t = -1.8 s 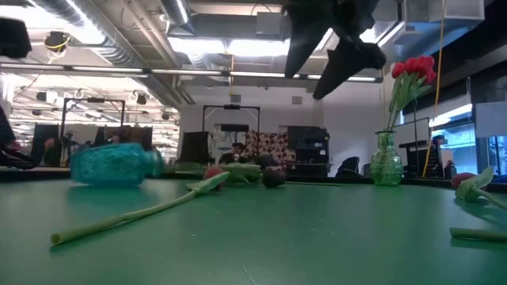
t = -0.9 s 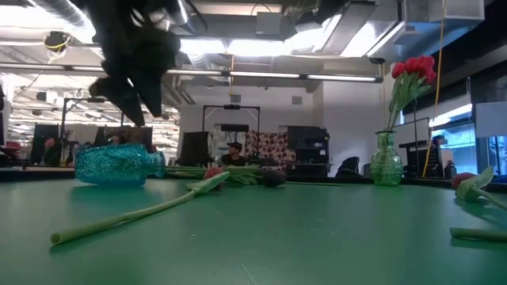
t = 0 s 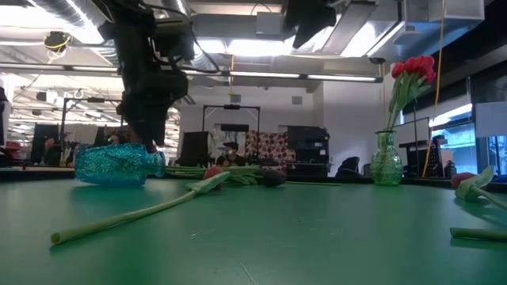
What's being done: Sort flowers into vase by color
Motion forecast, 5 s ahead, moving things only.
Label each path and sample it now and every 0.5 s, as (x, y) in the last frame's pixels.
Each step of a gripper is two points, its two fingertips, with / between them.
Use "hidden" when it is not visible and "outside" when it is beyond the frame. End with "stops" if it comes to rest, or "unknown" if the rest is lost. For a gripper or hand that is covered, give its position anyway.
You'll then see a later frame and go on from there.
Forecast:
blue glass vase: (118, 165) (117, 165) (116, 164) (114, 164) (122, 165) (128, 165) (131, 165) stops
robot's left gripper: (151, 148)/(161, 145) (149, 158)/(155, 155) (153, 164)/(159, 163) (152, 164)/(157, 165) (157, 162)/(162, 163) (168, 166)/(174, 168) (170, 165)/(176, 168) (173, 163)/(177, 167) (175, 160)/(180, 164) (180, 158)/(187, 162) (181, 157)/(188, 161)
robot's right gripper: (286, 32)/(296, 49) (256, 62)/(271, 77) (251, 122)/(263, 122) (241, 143)/(258, 151) (244, 160)/(243, 158) (211, 164)/(211, 164) (227, 153)/(227, 153) (207, 162)/(207, 162) (234, 162)/(234, 162) (212, 183)/(212, 183) (227, 163)/(227, 163)

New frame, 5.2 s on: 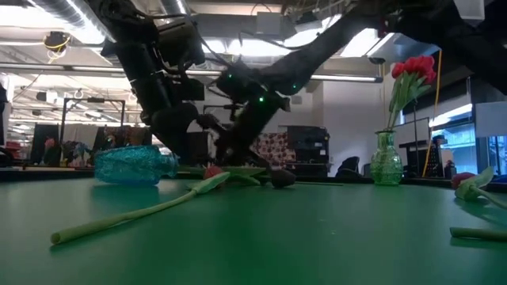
blue glass vase: (135, 165) (124, 165) (103, 164) (103, 164) (103, 164) (102, 164) (100, 164) (109, 164) (127, 163) (171, 158) (222, 152)
dark purple tulip: (234, 175) (230, 175) (222, 175) (222, 175) (222, 175) (222, 175) (222, 175) (227, 174) (234, 172) (246, 133) (257, 85)
dark purple tulip: (226, 173) (222, 172) (212, 171) (212, 171) (212, 171) (212, 171) (212, 171) (217, 169) (225, 165) (233, 130) (240, 88)
robot's left gripper: (181, 157)/(188, 161) (186, 153)/(193, 158) (191, 150)/(196, 155) (167, 133)/(174, 132) (153, 141)/(164, 135) (144, 162)/(153, 162) (142, 172)/(147, 174) (151, 170)/(156, 173) (169, 162)/(175, 166) (205, 152)/(215, 153) (241, 88)/(253, 83)
robot's right gripper: (216, 173)/(216, 173) (219, 155)/(219, 155) (206, 173)/(206, 173) (217, 151)/(217, 151) (217, 150)/(217, 150) (214, 150)/(214, 150) (215, 151)/(215, 151) (263, 118)/(263, 118) (309, 69)/(309, 69) (314, 60)/(314, 60) (338, 29)/(338, 29)

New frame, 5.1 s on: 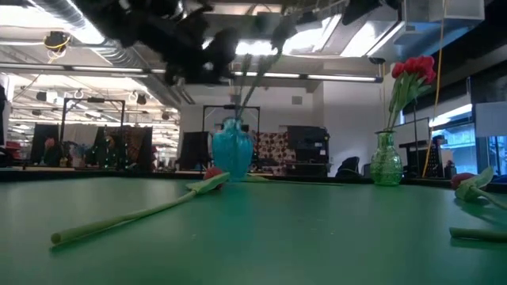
dark purple tulip: (260, 75) (255, 81) (252, 85) stops
dark purple tulip: (242, 79) (227, 85) (215, 90) stops
red tulip: (273, 180) (273, 180) (273, 180) (273, 180) (273, 180) (273, 180) (273, 180) (273, 180) (275, 180) (276, 180) (306, 183)
green flower stem: (479, 234) (479, 234) (479, 234) (479, 234) (479, 234) (479, 234) (479, 234) (479, 234) (480, 234) (480, 234) (489, 241)
robot's left gripper: (227, 83)/(239, 79) (204, 100)/(210, 97) (212, 74)/(217, 69) (191, 41)/(196, 25) (190, 20)/outside outside outside outside outside outside outside
robot's right gripper: (342, 26)/(342, 26) (342, 23)/(342, 23) (338, 24)/(342, 26) (332, 19)/(343, 27) (334, 23)/(345, 34) (320, 32)/(325, 42) (309, 81)/(308, 89) (297, 123)/(297, 127) (299, 182)/(300, 181) (316, 194)/(316, 193) (349, 191)/(349, 191)

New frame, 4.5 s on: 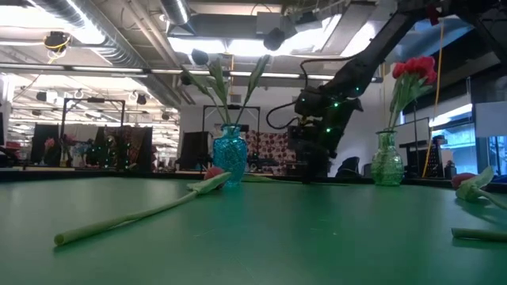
red tulip: (153, 207) (153, 207) (153, 207) (153, 207) (132, 202) (108, 201) (101, 203) (100, 202) (91, 196) (75, 164) (60, 127)
red tulip: (276, 180) (306, 183) (336, 186) (353, 189) (292, 166) (250, 170) (242, 183) (240, 184) (234, 184) (220, 178) (204, 176)
red tulip: (482, 188) (486, 191) (490, 194) (478, 199) (405, 206) (363, 207) (353, 209) (353, 209) (334, 207) (321, 208) (321, 211)
green flower stem: (480, 234) (489, 241) (497, 247) (504, 252) (504, 252) (504, 252) (504, 252) (504, 252) (500, 250) stops
robot's left gripper: outside outside outside outside outside (117, 74)/(138, 22) (110, 158)/(147, 146) (132, 183)/(169, 174) (126, 199)/(145, 197) (111, 150)/(112, 150) (73, 91)/(73, 91)
robot's right gripper: (316, 194)/(316, 193) (349, 191)/(349, 191) (404, 189)/(404, 189) (479, 196)/(479, 196) (371, 168)/(371, 168) (341, 137)/(344, 147) (370, 117)/(373, 137) (366, 116)/(371, 135) (365, 119)/(371, 137) (354, 73)/(360, 99) (350, 26)/(348, 67)

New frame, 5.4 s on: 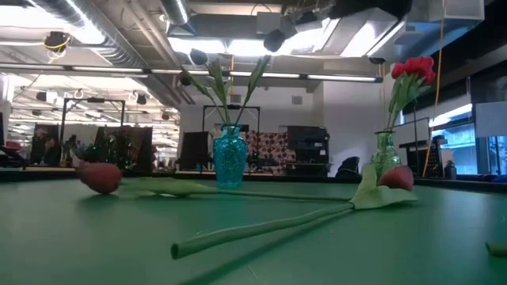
robot's right gripper: outside/(333, 22) outside/(307, 12) outside/(306, 20) outside/(309, 23) outside/(316, 32) (290, 4)/(318, 35) (291, 5)/(319, 36) (296, 11)/(325, 41) (289, 2)/(317, 34) (267, 24)/(296, 54) (267, 35)/(292, 62)

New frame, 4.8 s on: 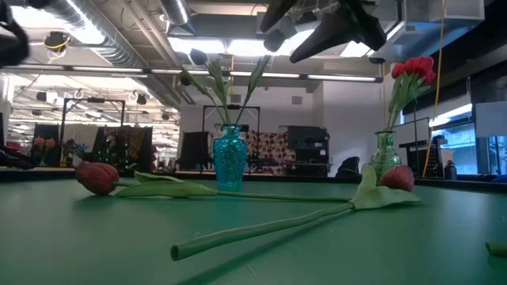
red tulip: (196, 188) (196, 188) (196, 188) (176, 189) (155, 190) (139, 185) (157, 189) (182, 187) (199, 186) (196, 188) (202, 188)
red tulip: (321, 211) (321, 211) (321, 211) (312, 216) (303, 221) (331, 220) (339, 220) stops
robot's left gripper: outside (143, 7)/outside (135, 21)/outside (88, 72)/(88, 44) (62, 168)/(71, 154) (12, 173)/(28, 158) (16, 141)/(37, 120) (76, 193)/(93, 184) (98, 180)/(117, 174) (127, 169)/(144, 159) (129, 181)/(146, 171)
robot's right gripper: (265, 35)/(294, 62) (270, 44)/(287, 64) (211, 78)/(225, 97) (277, 200)/(284, 196) (206, 136)/(227, 162) (211, 137)/(234, 159) (210, 136)/(234, 159) (208, 135)/(234, 157) (205, 117)/(232, 146) (203, 105)/(231, 134) (205, 107)/(233, 135)

